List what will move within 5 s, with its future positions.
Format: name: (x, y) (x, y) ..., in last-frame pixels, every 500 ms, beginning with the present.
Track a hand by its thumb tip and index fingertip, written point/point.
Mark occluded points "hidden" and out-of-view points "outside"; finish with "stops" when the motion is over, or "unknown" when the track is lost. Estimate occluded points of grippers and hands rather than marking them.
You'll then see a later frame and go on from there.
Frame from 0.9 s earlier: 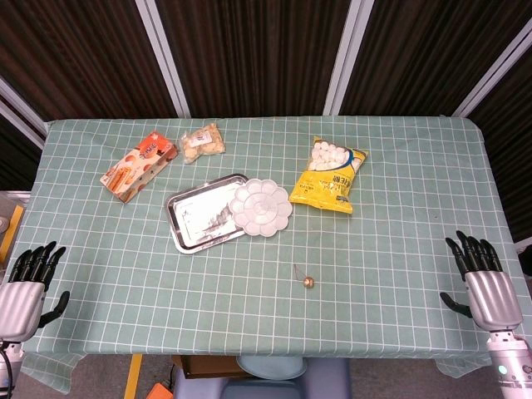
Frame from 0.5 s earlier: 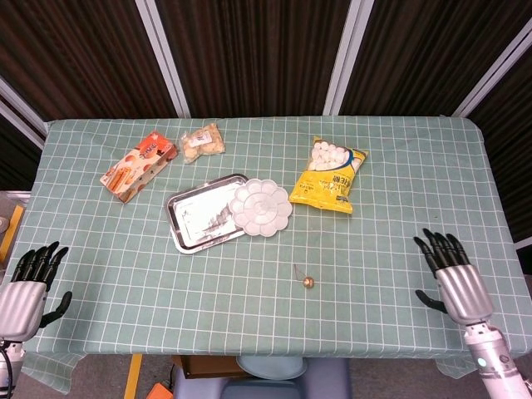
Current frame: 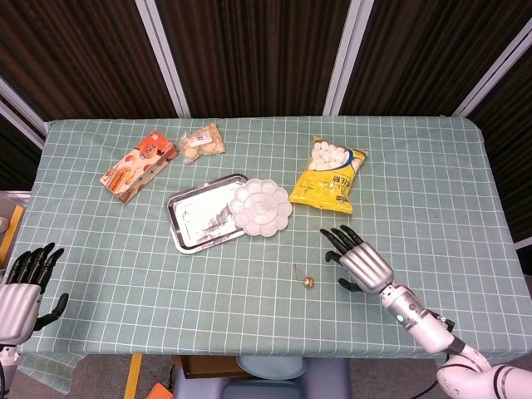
small golden bell with string: (308, 282) (308, 282) (308, 282) (308, 281) (308, 280) (308, 267) (306, 268) (300, 273) stops
left robot hand: (66, 294)/(63, 249) (63, 294)/(60, 248) (62, 293)/(59, 248) (61, 293)/(57, 248) (60, 293)/(56, 248) (58, 293)/(54, 248) (57, 291)/(53, 246) (59, 291)/(55, 247) (59, 292)/(54, 247) (57, 293)/(53, 248) (52, 293)/(47, 247)
right robot hand: (339, 281)/(327, 259) (325, 284)/(316, 271) (313, 284)/(308, 276) (310, 283)/(307, 277) (310, 282)/(307, 276) (309, 270)/(306, 264) (306, 273)/(304, 268) (304, 276)/(301, 271) (303, 279)/(301, 274) (309, 277)/(292, 253) (376, 275)/(367, 235)

